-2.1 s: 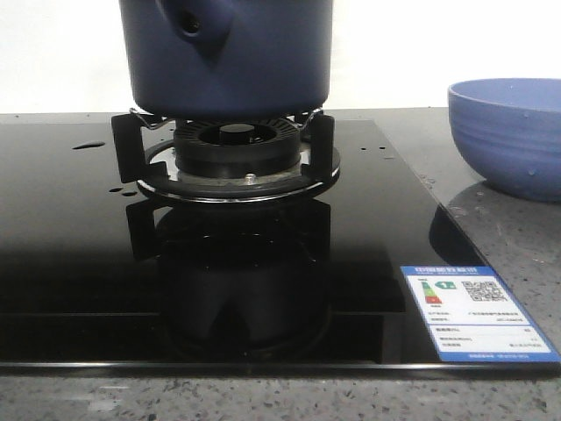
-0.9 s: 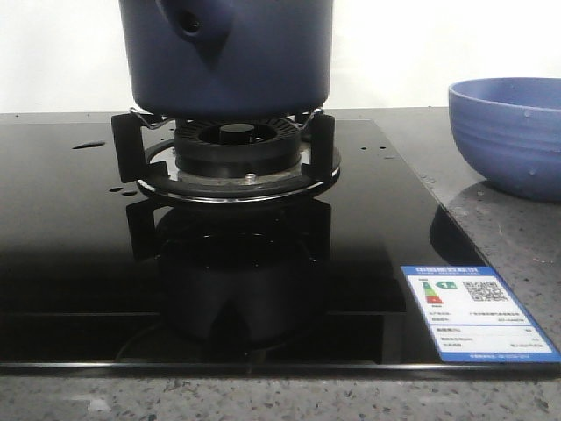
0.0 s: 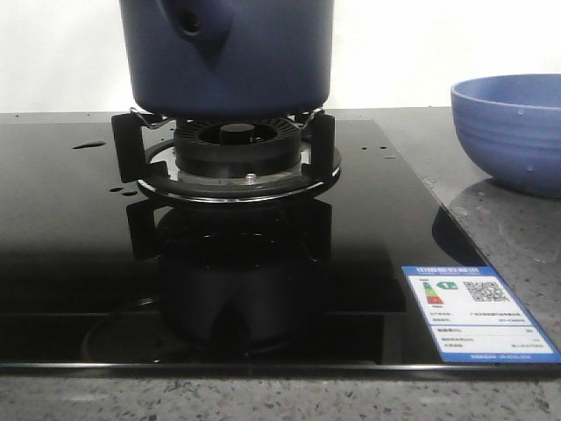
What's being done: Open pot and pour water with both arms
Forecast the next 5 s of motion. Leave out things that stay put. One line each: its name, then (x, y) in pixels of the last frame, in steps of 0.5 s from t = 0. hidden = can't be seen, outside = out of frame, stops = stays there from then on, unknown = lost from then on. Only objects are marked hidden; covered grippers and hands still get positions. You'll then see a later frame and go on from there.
light blue bowl: (515, 132) (487, 11) hidden hidden hidden hidden hidden hidden hidden hidden (516, 56)

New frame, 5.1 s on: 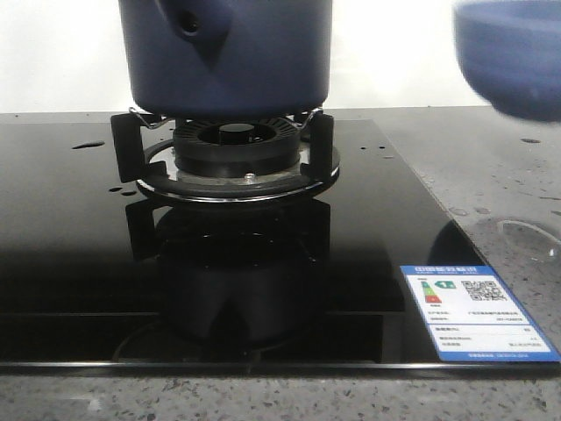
light blue bowl: (516, 56) (528, 124) (529, 132) stops

